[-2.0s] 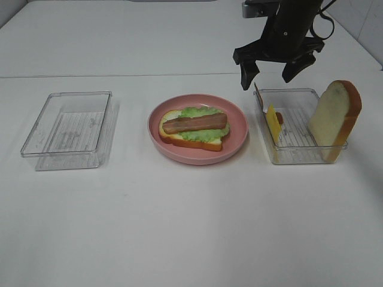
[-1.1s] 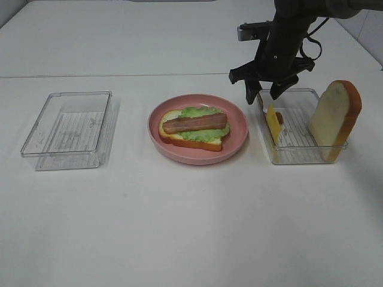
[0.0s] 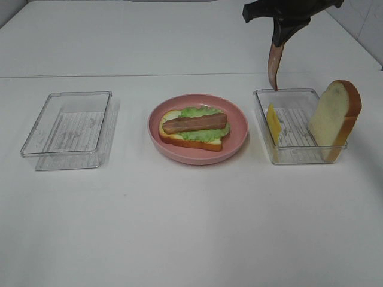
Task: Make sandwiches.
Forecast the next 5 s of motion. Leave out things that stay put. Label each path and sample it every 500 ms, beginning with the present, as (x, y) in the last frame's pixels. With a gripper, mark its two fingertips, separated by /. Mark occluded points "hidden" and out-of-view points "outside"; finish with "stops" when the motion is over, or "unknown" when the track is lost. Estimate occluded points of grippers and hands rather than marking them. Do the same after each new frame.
bacon strip: (275, 63) (199, 69) (163, 111) (177, 114) (189, 117) (195, 121) stops
black robot gripper: (276, 47)/(279, 45) (200, 50)/(203, 49) (164, 92)/(168, 91) (183, 97)/(187, 95) (197, 103)/(206, 97) (188, 107)/(227, 83) (190, 69)/(237, 41) (218, 38)/(270, 11) (250, 85)/(303, 65) (256, 115)/(308, 100) (249, 137)/(297, 123)

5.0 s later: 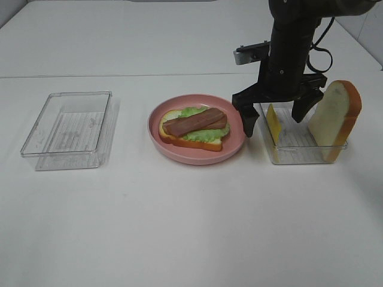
yellow cheese slice: (274, 126) (274, 126) (275, 127) (278, 112) (271, 89) (250, 72) (198, 80) (170, 101) (172, 113) (180, 116) (185, 121)
black robot gripper: (249, 137)/(297, 123) (259, 134)/(287, 126) (270, 132)/(276, 129) (277, 110)/(282, 106) (271, 87)/(276, 83) (250, 71)/(255, 67) (197, 80)/(203, 76) (169, 100)/(174, 96) (175, 110)/(180, 106) (188, 111)/(192, 107) (189, 113)/(202, 107)

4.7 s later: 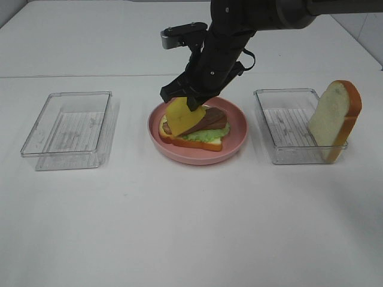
yellow cheese slice: (183, 117) (186, 124) stops
white bread slice: (335, 120) (335, 120) (335, 120) (335, 120) (335, 120) (335, 120) (335, 120) (335, 120) (335, 120) (334, 121) (331, 96)
black robot gripper: (192, 111)/(196, 106) (186, 115)/(205, 107) (226, 82)/(256, 72) (267, 48)/(306, 36) (307, 14)/(357, 1) (327, 28)/(375, 19) (329, 50)/(378, 41) (320, 74)/(368, 65) (318, 98)/(363, 92) (329, 105)/(350, 97) (329, 79)/(345, 71)

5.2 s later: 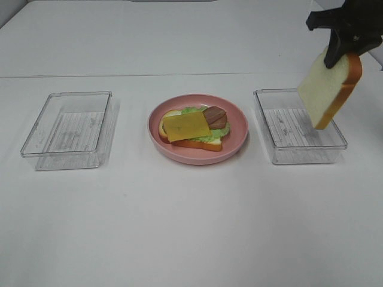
white bread slice: (329, 86) (260, 70) (205, 86) (186, 104) (187, 109) (190, 112) (194, 116) (196, 118) stops
black robot gripper: (329, 68)/(344, 60) (262, 51)/(280, 45) (208, 66)/(226, 62) (190, 85)/(207, 83) (191, 91)/(210, 90) (214, 86)/(242, 81) (243, 78)/(285, 66) (282, 82)/(333, 66) (333, 107)/(382, 90) outside outside

